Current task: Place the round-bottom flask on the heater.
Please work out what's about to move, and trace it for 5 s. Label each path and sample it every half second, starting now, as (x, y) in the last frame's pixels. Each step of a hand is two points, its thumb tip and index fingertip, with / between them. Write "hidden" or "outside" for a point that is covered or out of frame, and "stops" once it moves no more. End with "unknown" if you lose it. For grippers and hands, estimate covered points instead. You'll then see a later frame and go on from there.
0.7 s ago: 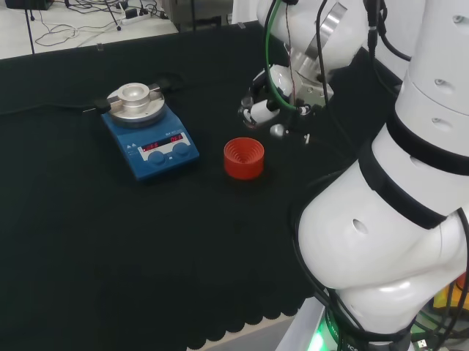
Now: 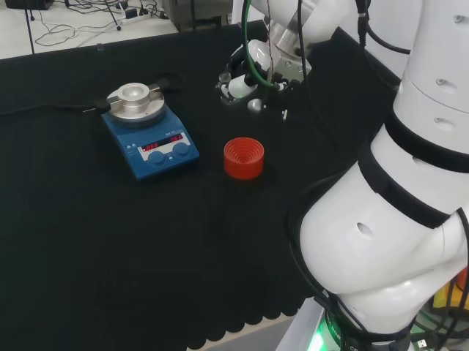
clear round-bottom flask: (229, 91) (202, 85) (175, 80) (151, 75) (142, 75) (135, 77) (132, 79) (129, 83) (129, 86) stops
five-fingered robot hand: (220, 87)/(229, 76) (193, 81)/(202, 70) (166, 74)/(175, 64) (143, 69)/(151, 59) (134, 69)/(142, 59) (126, 71)/(135, 60) (122, 73)/(131, 62) (119, 76)/(128, 65) (119, 80)/(128, 68) stops

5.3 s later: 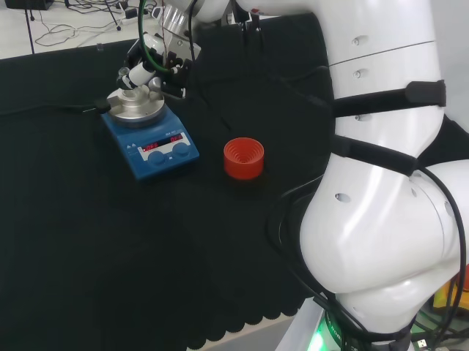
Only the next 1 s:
five-fingered robot hand: (119, 80)/(129, 69) (119, 75)/(130, 62) (122, 73)/(133, 58)

